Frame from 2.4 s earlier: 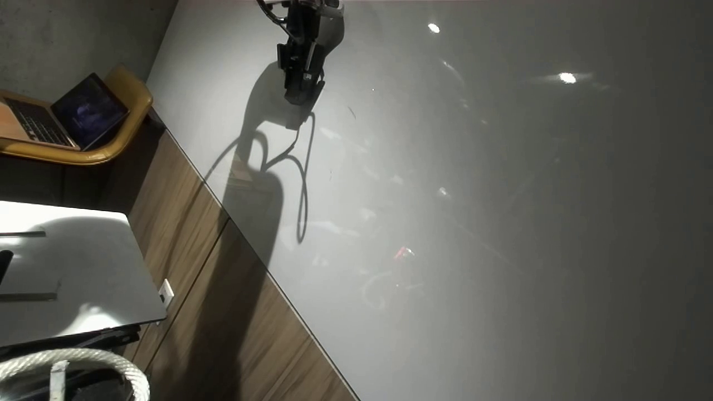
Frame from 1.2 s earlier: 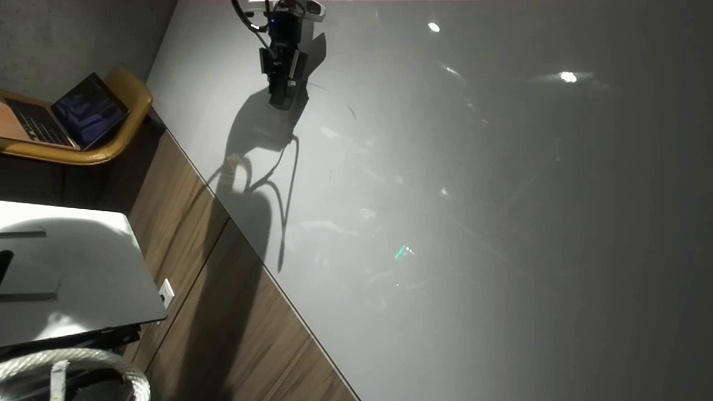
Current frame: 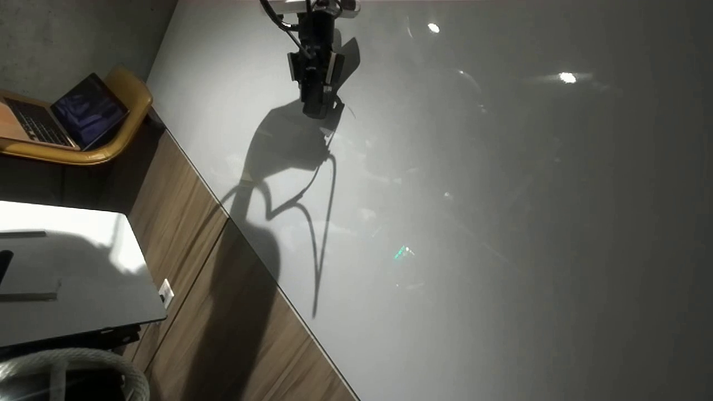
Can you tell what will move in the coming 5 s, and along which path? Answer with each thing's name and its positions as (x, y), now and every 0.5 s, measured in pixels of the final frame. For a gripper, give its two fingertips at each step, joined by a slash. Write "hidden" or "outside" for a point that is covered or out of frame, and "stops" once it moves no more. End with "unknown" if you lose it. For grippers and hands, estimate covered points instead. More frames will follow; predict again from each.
black whiteboard eraser: (316, 96) (346, 127) (350, 125) (338, 118) (324, 111) (310, 103) (307, 92) (305, 80) (307, 71) (315, 69) (324, 68)
gripper: (324, 105)/(308, 103) (352, 139)/(335, 137) (357, 136)/(339, 134) (350, 122)/(333, 121) (345, 128)/(328, 128) (319, 112)/(303, 113) (303, 102)/(287, 104) (302, 93)/(286, 96) (319, 75)/(302, 80) (346, 67)/(329, 74) (331, 74)/(316, 77)

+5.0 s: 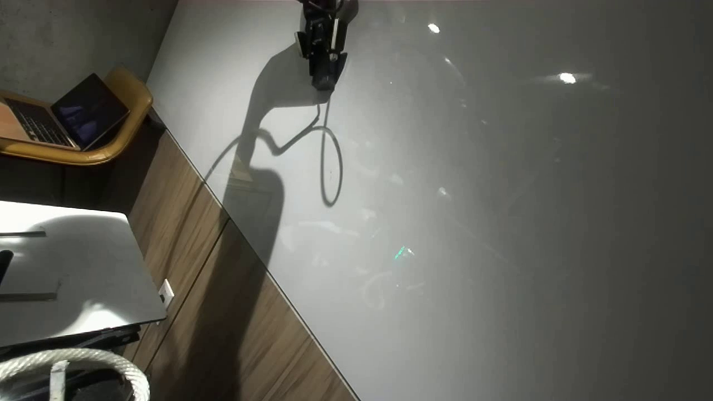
black whiteboard eraser: (324, 68) (321, 70) (321, 62) (320, 59) (317, 70) (316, 84) (324, 76) (333, 62) (318, 65) (297, 68) (280, 70)
gripper: (331, 74)/(316, 77) (327, 76)/(313, 78) (328, 68)/(313, 70) (327, 63)/(313, 65) (320, 79)/(307, 78) (318, 96)/(305, 94) (327, 85)/(313, 84) (338, 68)/(323, 68) (329, 71)/(314, 71) (300, 76)/(287, 75) (284, 79)/(271, 77)

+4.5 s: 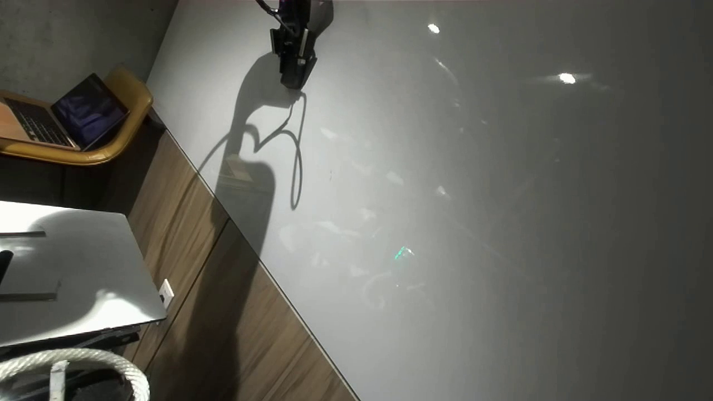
black whiteboard eraser: (295, 68) (279, 70) (272, 75) (231, 107) (183, 151) (136, 205) (126, 228) (126, 234) (125, 237) (123, 239) (125, 246)
gripper: (298, 77)/(286, 75) (282, 79)/(270, 77) (275, 84)/(262, 81) (235, 118)/(222, 113) (170, 160)/(159, 151) (117, 216)/(111, 201) (107, 240)/(100, 224) (108, 246)/(101, 229) (108, 248)/(101, 231) (104, 251)/(97, 234) (108, 256)/(96, 228)

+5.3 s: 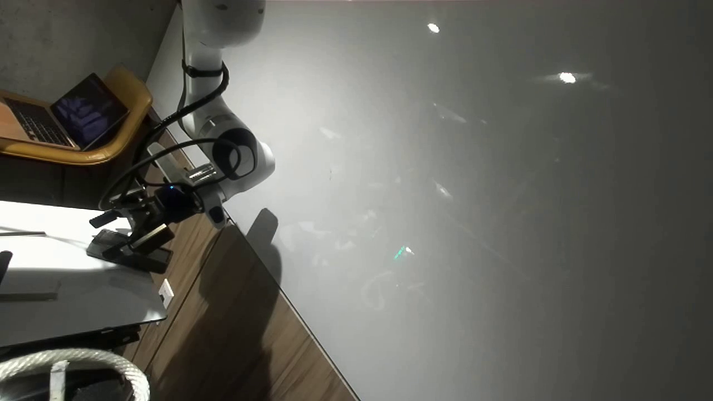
gripper: (105, 259)/(92, 229) (107, 259)/(94, 230) (148, 242)/(126, 220) (150, 226)/(127, 206) (147, 228)/(121, 206) (135, 231)/(108, 206) (127, 234)/(98, 208) (124, 237)/(96, 210) (105, 236)/(76, 206) (115, 225)/(85, 196) (143, 196)/(113, 169)

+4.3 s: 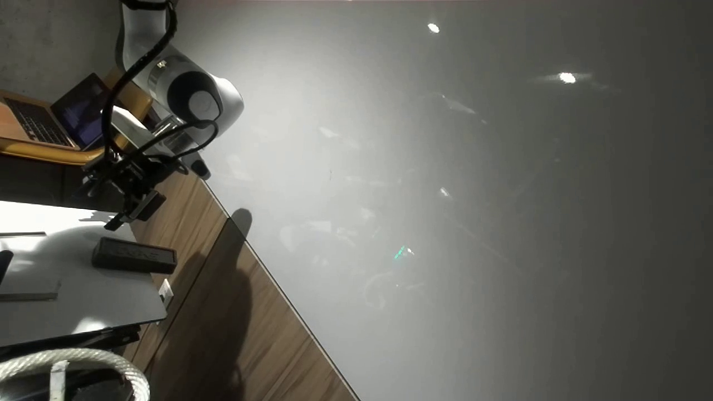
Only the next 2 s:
gripper: (109, 230)/(79, 201) (132, 208)/(102, 180) (161, 176)/(131, 150) (176, 162)/(148, 137) (176, 161)/(148, 137)

